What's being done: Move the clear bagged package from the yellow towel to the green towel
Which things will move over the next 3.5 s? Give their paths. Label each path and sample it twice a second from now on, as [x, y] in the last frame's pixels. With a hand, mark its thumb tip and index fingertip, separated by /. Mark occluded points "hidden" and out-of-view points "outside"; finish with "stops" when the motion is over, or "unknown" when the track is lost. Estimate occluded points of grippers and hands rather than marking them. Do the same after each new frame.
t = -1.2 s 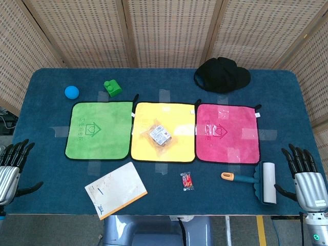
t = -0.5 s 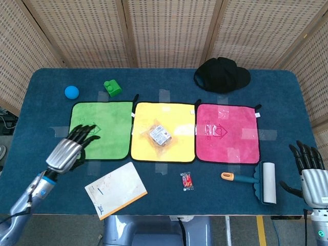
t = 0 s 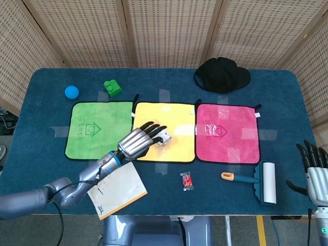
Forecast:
clear bagged package: [159, 136] [159, 136] [158, 137] [139, 134] [122, 133] [107, 132] [97, 131] [95, 132]
left robot hand: [142, 154]/[162, 140] [162, 149]/[176, 138] [163, 148]/[173, 145] [146, 145]/[154, 142] [129, 143]/[137, 139] [114, 142]/[123, 137] [102, 143]/[112, 135] [97, 146]/[111, 132]
right robot hand: [286, 181]/[297, 144] [294, 178]/[308, 142] [296, 178]/[311, 141] [296, 178]/[310, 141] [294, 178]/[308, 142] [292, 179]/[306, 142] stops

